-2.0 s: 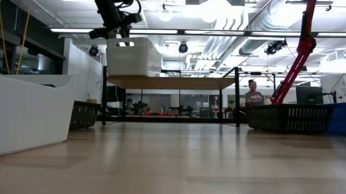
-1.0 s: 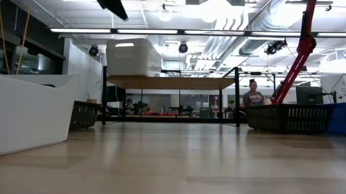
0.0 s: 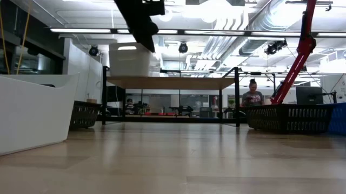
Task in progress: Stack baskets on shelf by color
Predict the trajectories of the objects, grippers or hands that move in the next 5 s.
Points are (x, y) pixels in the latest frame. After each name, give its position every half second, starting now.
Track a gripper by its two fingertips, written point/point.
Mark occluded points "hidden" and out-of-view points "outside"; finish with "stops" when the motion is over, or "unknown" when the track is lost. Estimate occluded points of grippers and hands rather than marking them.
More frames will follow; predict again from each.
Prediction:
white plastic bin: (27, 113) (27, 113) (27, 113) (27, 113) (27, 113) (27, 113) (24, 109) (50, 24) hidden (134, 12) (134, 26)
robot's left gripper: (153, 52)/(153, 52) (160, 25)/(160, 25) outside outside (35, 59)/outside (25, 93)/outside (6, 117)/outside (47, 14)/(46, 14) outside outside (135, 14)/(135, 14)

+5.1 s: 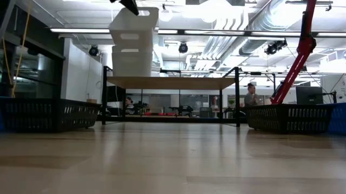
white plastic bin: (134, 30) (137, 39) (138, 53) (138, 53) (138, 53) (138, 53) (138, 53) (138, 53) (136, 46) (133, 38) (130, 30)
robot's left gripper: (137, 16)/(137, 16) (141, 23)/(141, 23) (144, 21)/(143, 22) (141, 0)/outside (122, 1)/outside (116, 39)/(123, 36) (116, 41)/(123, 39) (121, 52)/(128, 50) (124, 47)/(124, 47) (126, 32)/(126, 32) (118, 29)/(118, 29)

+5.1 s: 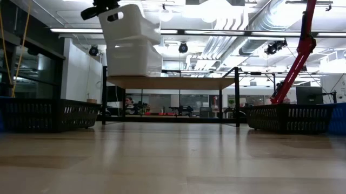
white plastic bin: (130, 29) (131, 34) (131, 42) (130, 51) (130, 51) (130, 51) (130, 51) (130, 51) (134, 52) stops
robot's left gripper: (118, 30)/(118, 30) (120, 37)/(120, 37) (121, 38)/(123, 37) (122, 34)/(128, 31) outside outside (132, 45)/(132, 45) (132, 53)/(132, 53) (141, 51)/(141, 51) outside outside
robot's right gripper: outside outside outside outside outside outside outside outside outside outside (268, 17)/(272, 25)

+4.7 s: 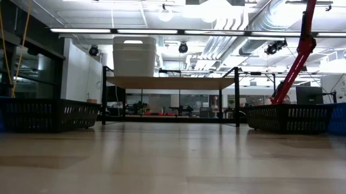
blue slotted basket: (339, 119) (339, 119) (339, 119) (339, 119) (339, 115) (336, 39) (273, 49) (209, 59) (180, 62) (174, 66) (174, 66)
robot's right gripper: outside (316, 34)/(321, 43) outside outside outside outside outside (185, 58)/(185, 58) (178, 62)/(178, 62) (175, 61)/(176, 61) (182, 47)/(182, 48)

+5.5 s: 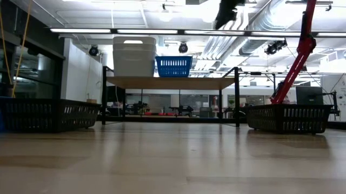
blue slotted basket: hidden hidden hidden hidden hidden (331, 11) (229, 1) (175, 15) (180, 36) (180, 43) (178, 57)
robot's right gripper: (217, 21)/(217, 29) outside/(291, 3) outside outside outside outside outside (182, 12)/(182, 12) (183, 30)/(183, 30) (183, 36)/(183, 36) (181, 38)/(181, 38)

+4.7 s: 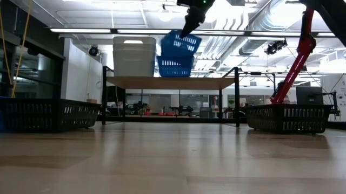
blue slotted basket: (180, 46) (177, 64) stops
robot's right gripper: (181, 38)/(181, 38) (182, 38)/(182, 37) (179, 34)/(179, 34) (168, 37)/(168, 37) (169, 38)/(169, 38) (184, 42)/(184, 42) (189, 25)/(189, 25) (174, 42)/(174, 42) (179, 51)/(179, 51) (211, 49)/(211, 49) (196, 64)/(196, 64)

